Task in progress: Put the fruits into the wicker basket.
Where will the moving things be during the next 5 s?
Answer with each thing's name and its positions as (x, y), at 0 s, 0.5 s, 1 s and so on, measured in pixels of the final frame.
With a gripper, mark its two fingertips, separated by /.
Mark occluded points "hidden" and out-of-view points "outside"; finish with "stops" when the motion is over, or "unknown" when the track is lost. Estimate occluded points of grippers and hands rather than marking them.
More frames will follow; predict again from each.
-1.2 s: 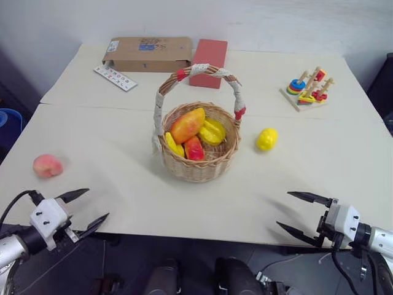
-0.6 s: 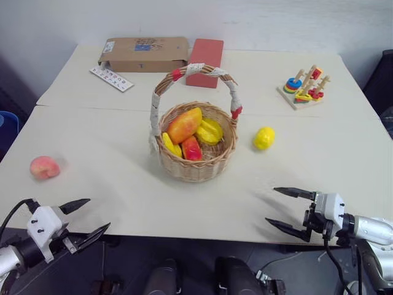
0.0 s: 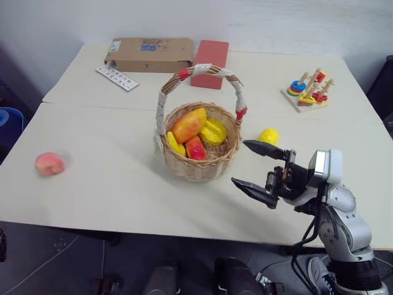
pink peach: (50, 164) (43, 168) (35, 172) (103, 160) (189, 144) (190, 147) (188, 148) stops
yellow lemon: (268, 139) (263, 140) (260, 138) (262, 138) (265, 138) (265, 138) (262, 137) (258, 136) (262, 133) (229, 133) (208, 140)
wicker basket: (200, 134) (195, 135) (193, 134) (194, 134) (196, 133) (197, 133) (194, 133) stops
left gripper: outside (45, 158)/(37, 164) (51, 164)/(32, 170) (113, 150)/(108, 164) (192, 128)/(206, 153) (152, 121)/(166, 151) (123, 119)/(135, 150) (126, 129)/(138, 158) (122, 138)/(134, 170) (119, 146)/(131, 177) (115, 151)/(129, 181)
right gripper: (243, 141)/(231, 178) (230, 146)/(219, 185) (231, 152)/(221, 191) (250, 157)/(234, 190) (273, 160)/(251, 187) (317, 187)/(288, 204) (326, 172)/(295, 178) (280, 126)/(256, 126) (270, 123)/(249, 125) (230, 116)/(212, 127) (222, 114)/(209, 133)

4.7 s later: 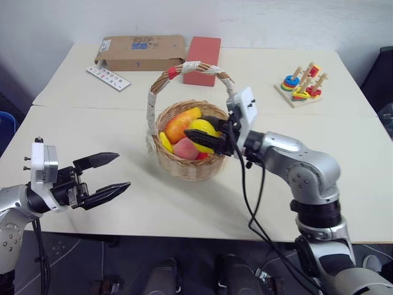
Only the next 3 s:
pink peach: (187, 149) (185, 149) (185, 149) (200, 145) (277, 123) (310, 126) (322, 133)
yellow lemon: (202, 135) (212, 143) (214, 145) (230, 153) (302, 151) (329, 158) (336, 165)
wicker basket: (192, 132) (190, 133) (190, 133) (211, 133) (299, 120) (330, 128) (339, 138)
left gripper: (119, 154)/(131, 183) (113, 149)/(127, 179) (113, 144)/(130, 173) (121, 140)/(138, 171) (150, 133)/(159, 163) (143, 153)/(151, 180) (123, 176)/(135, 200)
right gripper: (200, 117)/(184, 131) (237, 112)/(227, 134) (215, 106)/(211, 129) (233, 114)/(231, 123) (329, 115)/(324, 120) (367, 140)/(352, 150) (383, 169)/(357, 186)

